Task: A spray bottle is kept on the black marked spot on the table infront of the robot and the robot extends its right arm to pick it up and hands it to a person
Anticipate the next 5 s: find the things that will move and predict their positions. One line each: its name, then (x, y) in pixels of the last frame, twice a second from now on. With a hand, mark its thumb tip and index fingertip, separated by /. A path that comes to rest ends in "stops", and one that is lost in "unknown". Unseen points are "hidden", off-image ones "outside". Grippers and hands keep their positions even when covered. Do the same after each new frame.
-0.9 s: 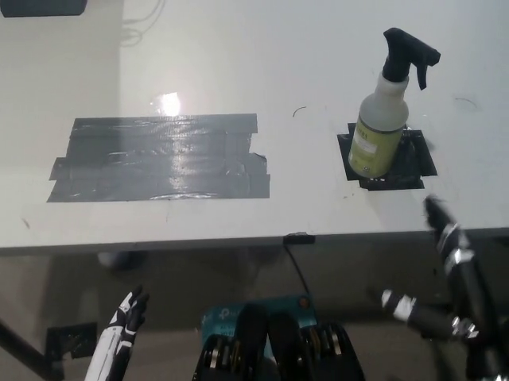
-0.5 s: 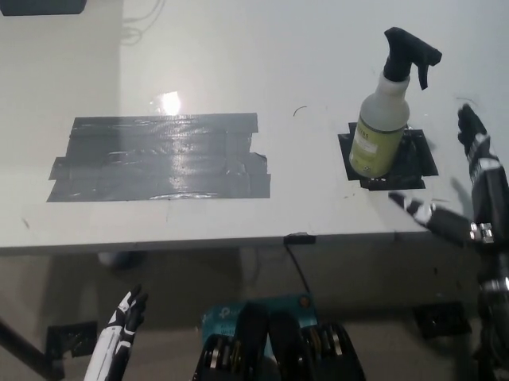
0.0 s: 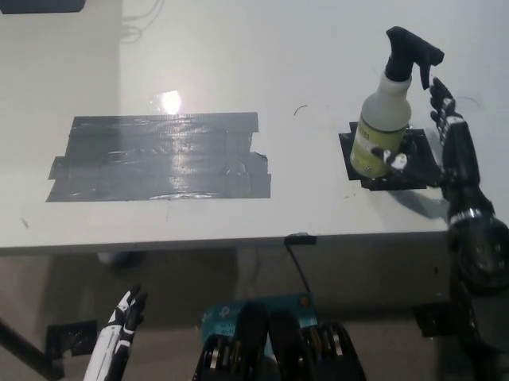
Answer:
spray bottle with green label: (386, 113) (386, 113) (388, 106) (395, 85) (385, 42) (300, 83) (290, 95) (269, 41) hidden hidden hidden
left robot hand: (146, 293)/(139, 284) (147, 289)/(140, 281) (148, 287)/(140, 279) (147, 285)/(140, 277) (148, 283)/(140, 276) (148, 279)/(141, 271) (149, 276)/(143, 269) (152, 277)/(145, 269) (153, 279)/(147, 271) stops
right robot hand: (372, 150)/(435, 78) (348, 127)/(415, 70) (352, 134)/(406, 95) (353, 116)/(404, 98) (335, 71)/(395, 57) (272, 118)/(323, 89) (266, 128)/(315, 105) (268, 116)/(303, 76) (311, 158)/(346, 80) (361, 257)/(406, 161) (371, 329)/(415, 248)
human hand: outside outside outside outside outside (285, 8)/(264, 2) (293, 30)/(257, 20) outside outside outside outside

